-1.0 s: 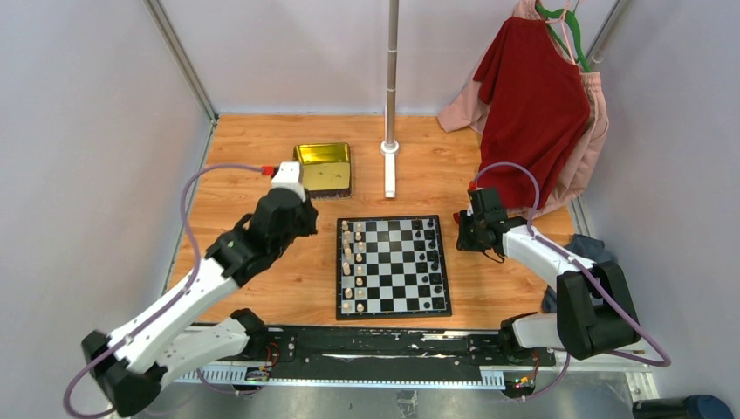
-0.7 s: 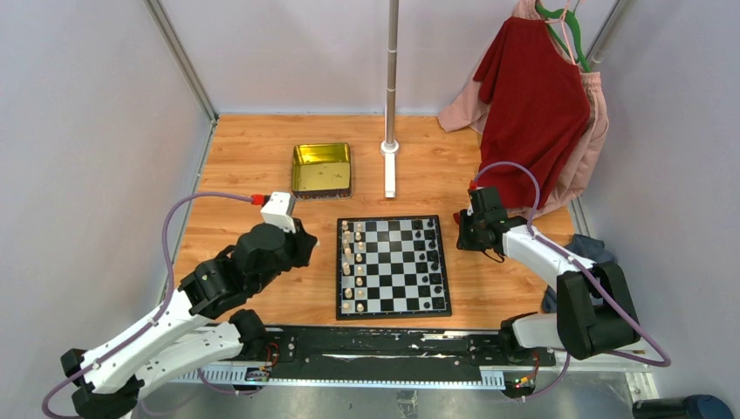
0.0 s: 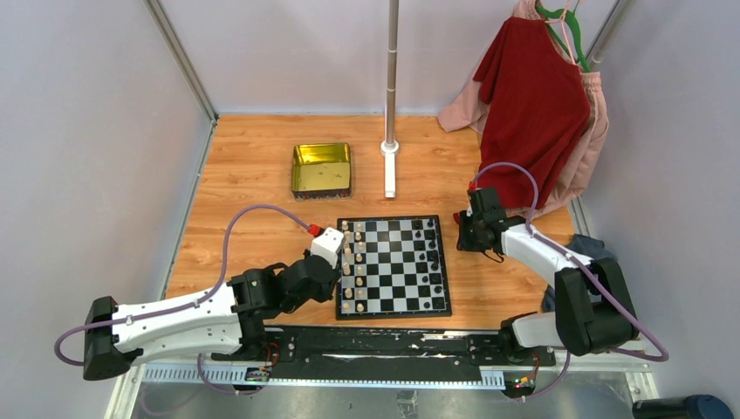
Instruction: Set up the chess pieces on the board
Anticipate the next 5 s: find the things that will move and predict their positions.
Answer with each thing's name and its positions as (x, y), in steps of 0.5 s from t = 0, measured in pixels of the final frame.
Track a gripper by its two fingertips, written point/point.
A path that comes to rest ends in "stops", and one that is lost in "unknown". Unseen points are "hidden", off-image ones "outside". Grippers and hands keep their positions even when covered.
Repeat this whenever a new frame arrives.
robot's left gripper: (336, 272)/(340, 274) (341, 275)/(344, 277) (348, 275)/(351, 277) (348, 276)/(351, 278) (348, 276)/(351, 278) (346, 275)/(352, 278) (344, 274)/(352, 278) (342, 272)/(351, 277) (340, 267)/(350, 272) (306, 208)/(320, 211) (260, 201)/(271, 197)
robot's right gripper: (458, 246)/(463, 246) (458, 247)/(463, 247) (458, 247)/(463, 247) (459, 246)/(464, 247) (458, 247)/(463, 247) (458, 247)/(463, 247) (458, 247)/(463, 247) (459, 246)/(464, 247) (460, 245)/(465, 245) (466, 224)/(472, 224) (478, 201)/(486, 202)

